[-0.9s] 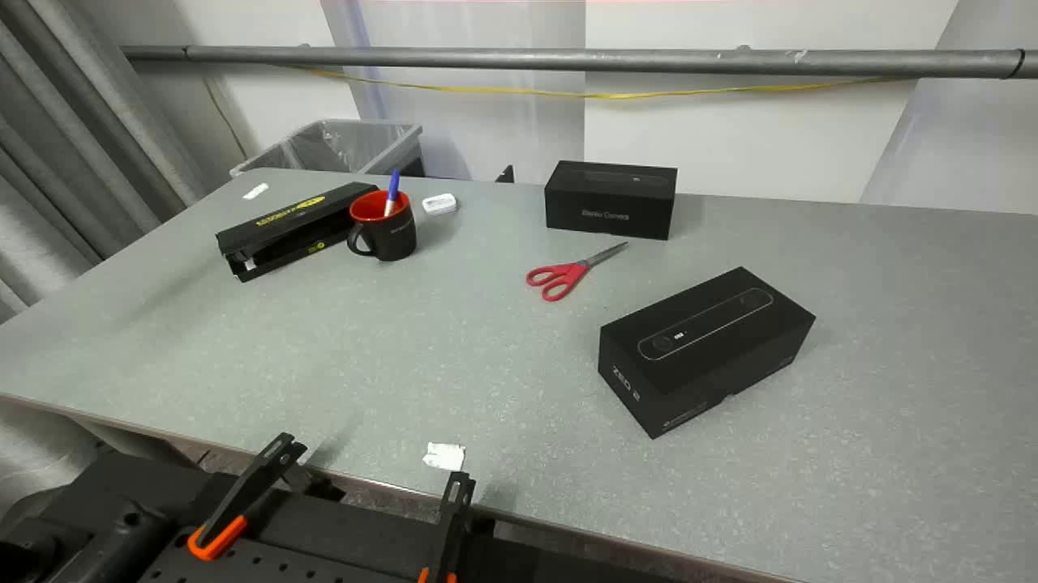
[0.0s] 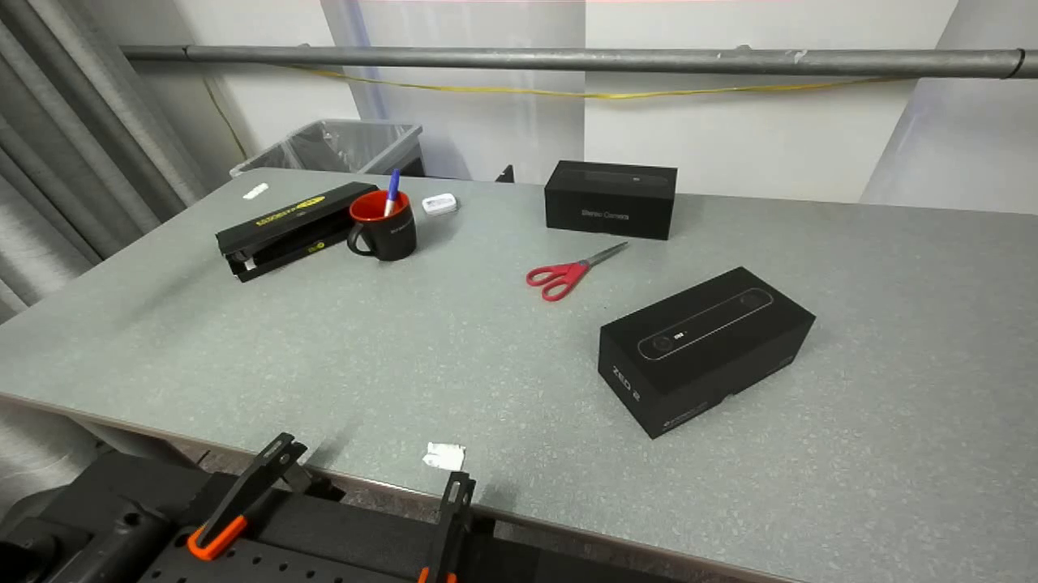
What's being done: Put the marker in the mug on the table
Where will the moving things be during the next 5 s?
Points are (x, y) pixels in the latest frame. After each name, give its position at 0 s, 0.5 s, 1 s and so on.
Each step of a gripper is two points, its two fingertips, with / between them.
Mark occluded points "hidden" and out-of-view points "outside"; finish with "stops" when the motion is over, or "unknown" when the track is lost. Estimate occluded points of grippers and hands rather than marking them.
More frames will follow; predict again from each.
marker with blue cap: (388, 211) (388, 211) (388, 211) (388, 211) (388, 211) (388, 211) (388, 211) (388, 211) (386, 207) (379, 192) (370, 154)
gripper: outside (343, 60)/(277, 52) (350, 67)/(284, 59) (389, 143)/(333, 132) (399, 155)/(347, 144) (403, 169)/(352, 159) (408, 179)/(359, 169) (413, 182)/(371, 174) (404, 179)/(390, 177) (399, 171)/(393, 170) (382, 100)/(375, 99)

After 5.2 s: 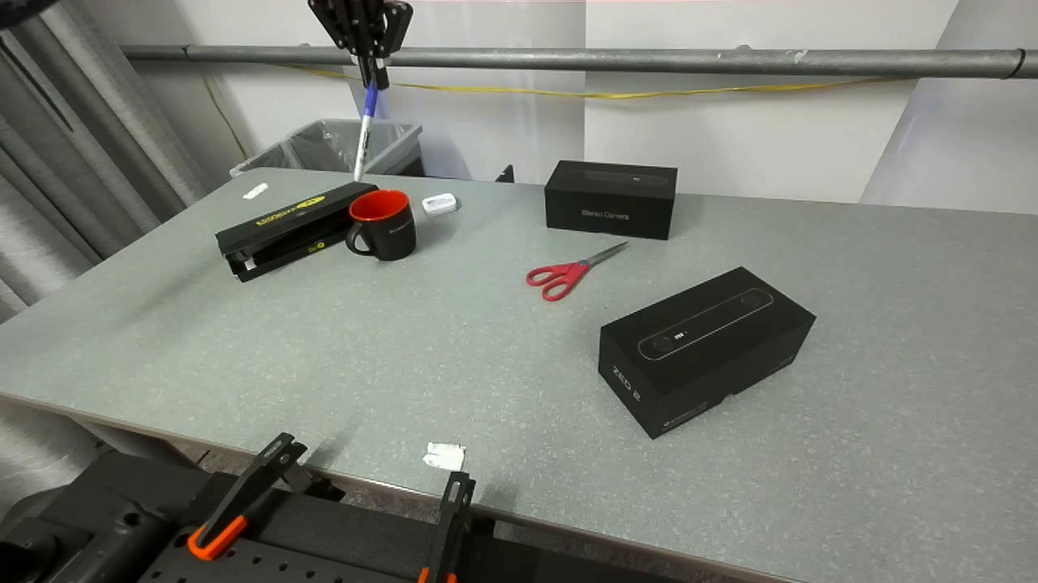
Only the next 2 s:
marker with blue cap: (365, 131) (420, 233) (443, 262) (455, 271) (461, 275)
gripper: (386, 89)/(379, 88) (448, 193)/(441, 192) (479, 239)/(473, 238) (491, 229)/(468, 224) (502, 209)/(461, 200)

